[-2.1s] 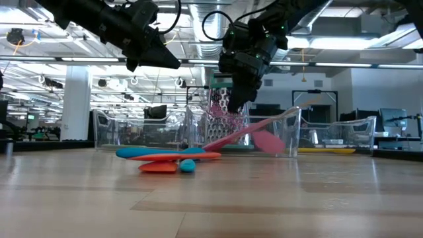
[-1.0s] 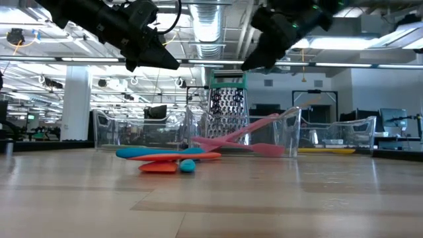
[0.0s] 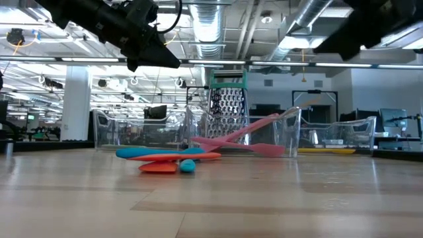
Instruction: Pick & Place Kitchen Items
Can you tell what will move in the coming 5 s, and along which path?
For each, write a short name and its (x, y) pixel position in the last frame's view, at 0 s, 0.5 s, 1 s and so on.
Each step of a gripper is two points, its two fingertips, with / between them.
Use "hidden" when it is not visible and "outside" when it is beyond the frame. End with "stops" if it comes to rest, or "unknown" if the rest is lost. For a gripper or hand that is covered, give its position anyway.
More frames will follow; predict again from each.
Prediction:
blue silicone spatula: (159, 153) (159, 153) (159, 153) (159, 153) (159, 153) (159, 153) (159, 153) (158, 154) (156, 154) (174, 116) (209, 81)
robot's left gripper: (179, 65)/(180, 65) (194, 25)/(194, 25) (221, 46)/(221, 46) (189, 107)/(189, 107) (180, 125)/(184, 124) (168, 142)/(180, 140) (168, 156)/(179, 155) (166, 166)/(175, 166) (171, 163)/(171, 163) (187, 116)/(187, 116) (210, 76)/(210, 76)
robot's right gripper: (312, 49)/(312, 49) (340, 40)/(340, 40) (344, 36)/(344, 36) (346, 44)/(346, 44) (348, 51)/(348, 51) (349, 53)/(349, 53) (350, 53)/(350, 53) (350, 53)/(350, 53) (350, 53)/(350, 53) (350, 53)/(350, 53) (346, 55)/(346, 55)

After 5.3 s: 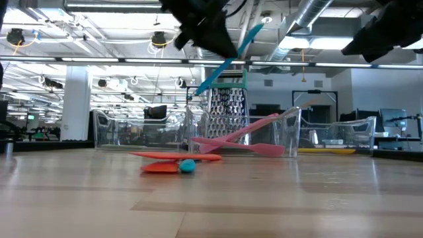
blue silicone spatula: (229, 60) (250, 39) (268, 39) (283, 44) (283, 43) (287, 42) (301, 38) (308, 52) (313, 78) (319, 107) (325, 135)
robot's left gripper: (234, 56)/(234, 56) (258, 31)/(258, 31) (265, 29)/(265, 28) (285, 43)/(286, 43) (285, 39)/(285, 38) (285, 38)/(287, 36) (276, 22)/(281, 15) (239, 5)/outside (201, 36)/(202, 35) (168, 34)/(168, 33) (161, 43)/(161, 43)
robot's right gripper: (342, 51)/(342, 51) (304, 46)/(304, 47) (271, 58)/(271, 62) (259, 58)/(261, 65) (260, 63)/(260, 64) (261, 61)/(261, 62) (279, 59)/(279, 59) (300, 73)/(301, 72) (315, 101)/(316, 100) (312, 131)/(313, 130) (324, 144)/(325, 143)

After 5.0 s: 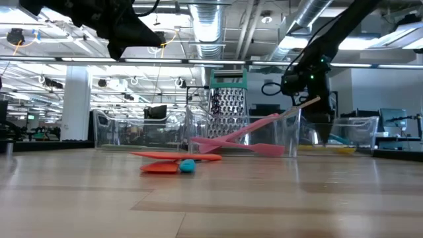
blue silicone spatula: (325, 135) (325, 141) (325, 147) stops
robot's left gripper: (161, 43)/(161, 43) (162, 42)/(162, 42) (162, 41)/(162, 41) (162, 41)/(162, 41) (163, 39)/(163, 39) (167, 30)/(167, 29) (194, 28)/(194, 28) (204, 34)/(205, 34) (234, 48)/(234, 48) (219, 110)/(219, 110) (210, 139)/(210, 139)
robot's right gripper: (324, 144)/(325, 143) (325, 140)/(326, 135) (311, 105)/(312, 102) (287, 56)/(287, 56) (283, 47)/(283, 47) (286, 67)/(286, 67) (293, 59)/(293, 59) (294, 59)/(294, 59) (294, 62)/(294, 62) (293, 70)/(293, 70) (294, 76)/(294, 76)

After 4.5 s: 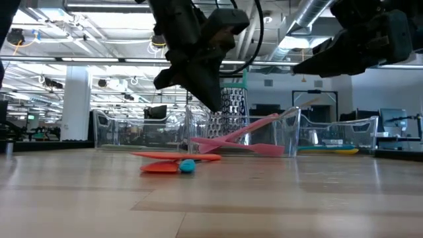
orange silicone spatula: (175, 156) (175, 156) (175, 156) (175, 156) (177, 156) (179, 153) (182, 136) (185, 119) (193, 97) (221, 58) (231, 93)
robot's left gripper: (219, 110)/(219, 110) (210, 139)/(210, 139) (201, 147)/(206, 146) (198, 152)/(208, 151) (197, 164)/(208, 162) (199, 167)/(210, 166) (204, 167)/(205, 167) (209, 141)/(209, 141) (219, 87)/(219, 87) (236, 40)/(236, 40) (242, 76)/(242, 76)
robot's right gripper: (293, 70)/(293, 70) (294, 76)/(294, 76) (295, 80)/(295, 80) stops

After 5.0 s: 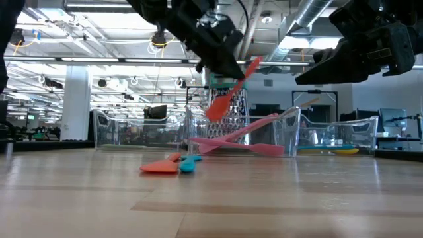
orange silicone spatula: (231, 93) (229, 126) (231, 132) (228, 139) stops
robot's left gripper: (242, 76)/(242, 76) (244, 110)/(244, 110) (244, 108)/(247, 108) (247, 63)/(250, 60) (234, 7)/(234, 7) (213, 4)/(213, 4) (184, 63)/(184, 63) (179, 66)/(179, 65) (185, 66)/(186, 65) (205, 63)/(205, 62) (210, 69)/(211, 69)
robot's right gripper: (296, 81)/(296, 81) (296, 82)/(296, 82) (297, 83)/(297, 83) (297, 83)/(297, 83) (297, 83)/(297, 83) (297, 82)/(297, 82) (297, 82)/(297, 82) (297, 83)/(297, 83) (298, 85)/(298, 85) (300, 91)/(300, 91) (300, 91)/(300, 91)

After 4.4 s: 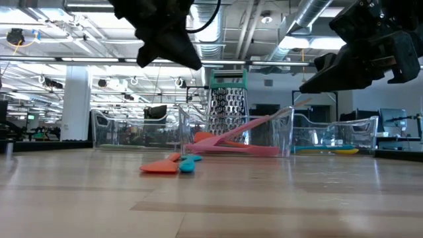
orange silicone spatula: (163, 164) (163, 164) (163, 164) (163, 164) (163, 164) (163, 164) (163, 164) (163, 164) (163, 164) (161, 165) (148, 164)
robot's left gripper: (199, 67)/(199, 67) (211, 65)/(211, 65) (216, 58)/(216, 58) (235, 29)/(235, 29) (191, 115)/(191, 115) (183, 127)/(184, 127) (168, 145)/(181, 145) (172, 150)/(187, 149) (169, 151)/(184, 150) (162, 167)/(177, 166) (153, 169)/(169, 169)
robot's right gripper: (300, 90)/(300, 90) (300, 91)/(300, 91) (304, 100)/(304, 100) (306, 105)/(306, 105) (310, 111)/(310, 111) (312, 115)/(312, 115) (314, 117)/(314, 117) stops

